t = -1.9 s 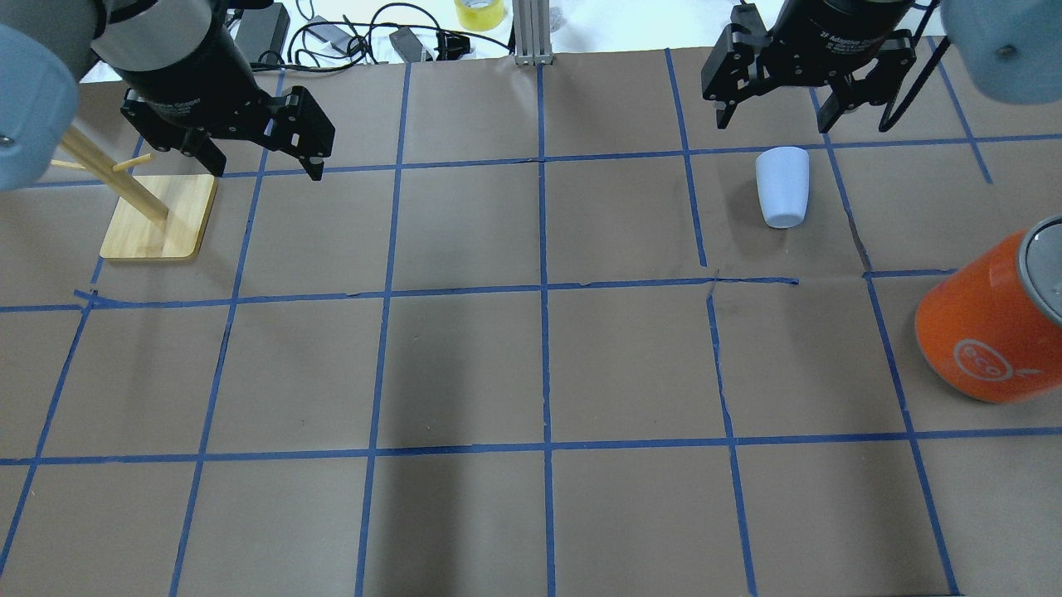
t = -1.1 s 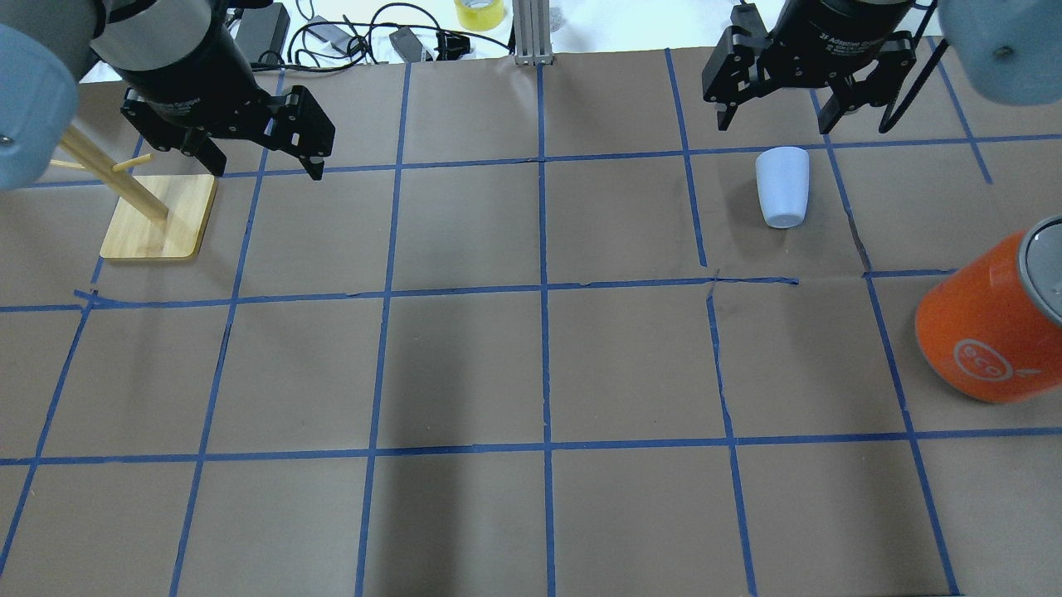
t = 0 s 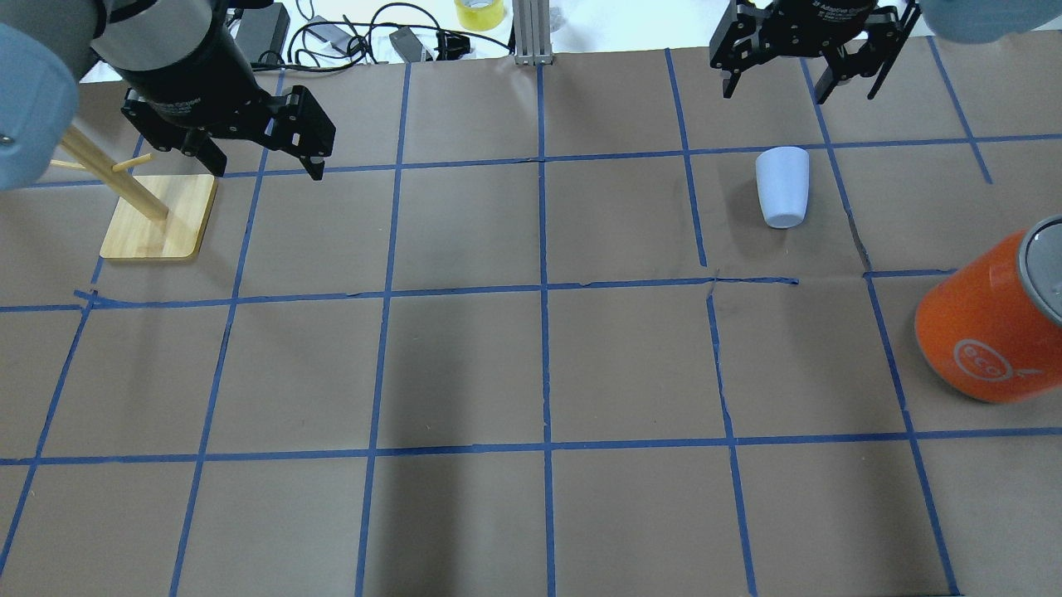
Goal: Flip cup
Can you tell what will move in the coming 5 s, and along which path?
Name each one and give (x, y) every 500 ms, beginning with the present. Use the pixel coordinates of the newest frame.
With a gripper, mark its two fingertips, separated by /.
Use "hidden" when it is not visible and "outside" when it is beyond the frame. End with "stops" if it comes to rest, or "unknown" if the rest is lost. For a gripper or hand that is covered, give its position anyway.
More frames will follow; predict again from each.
pale blue cup: (783, 186) (783, 186) (783, 186) (783, 186) (780, 176) (735, 146) (645, 146) (554, 192) (510, 232) (483, 253) (471, 259)
robot's right gripper: (732, 90)/(815, 96) (758, 104)/(827, 107) (757, 155)/(815, 156) (758, 179)/(812, 179) (758, 169)/(806, 169) (709, 151)/(748, 129) (632, 160)/(643, 115) (538, 213)/(533, 165) (500, 261)/(492, 216) (505, 269)/(497, 216) (557, 230)/(553, 173)

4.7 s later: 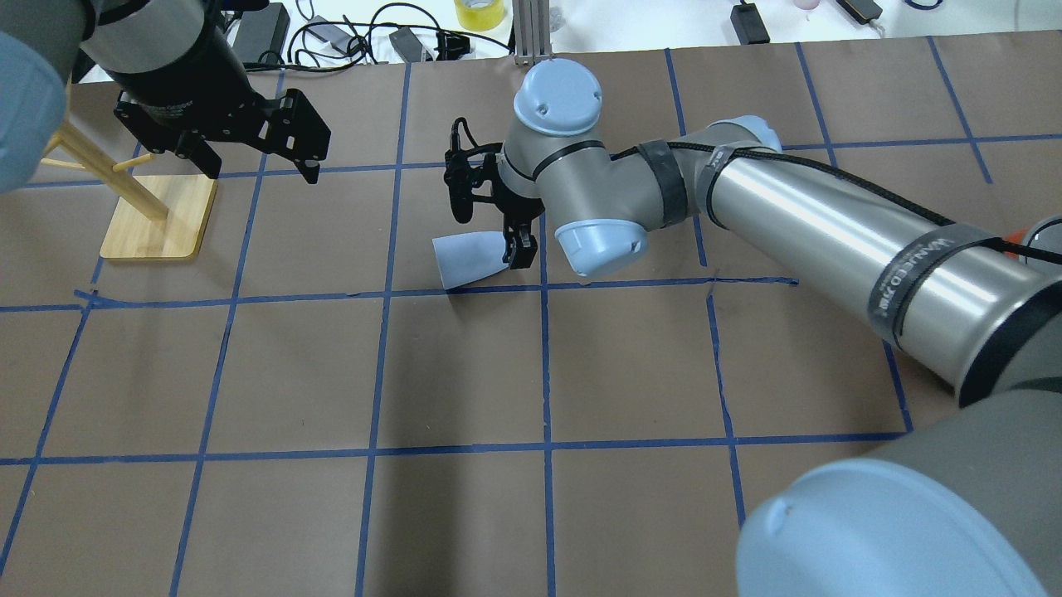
robot's left gripper: (222, 172)/(312, 175) (225, 175)/(314, 178) (248, 180)/(326, 177) (314, 217)/(369, 202) (376, 240)/(417, 219) (418, 256)/(449, 227) (428, 268)/(457, 238) (440, 264)/(468, 231) (454, 256)/(478, 225) (467, 246)/(478, 230) (469, 224)/(471, 221)
robot's right gripper: (512, 257)/(504, 202) (620, 206)/(623, 148) (746, 183)/(777, 133) (782, 163)/(854, 134) (713, 159)/(804, 137) (749, 120)/(840, 118) (758, 120)/(849, 119) (717, 129)/(809, 128) (740, 78)/(830, 85) (741, 87)/(832, 92) (730, 102)/(820, 105)

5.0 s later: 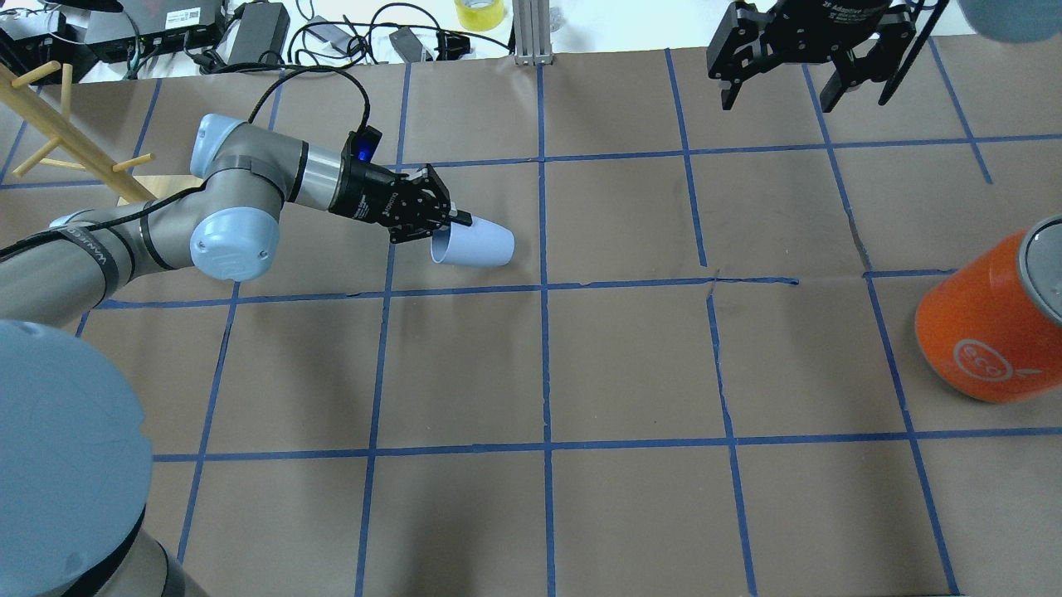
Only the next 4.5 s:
pale blue cup: (473, 242) (414, 230) (356, 217) (310, 202) (310, 189) stops
robot's left gripper: (469, 223)/(471, 220) (436, 201)/(438, 199) (359, 209)/(362, 208) (330, 198)/(333, 198) (328, 184)/(330, 185) (326, 190)/(329, 191) (296, 171)/(336, 182) (308, 168)/(373, 179) (257, 177)/(343, 189) (197, 172)/(291, 179)

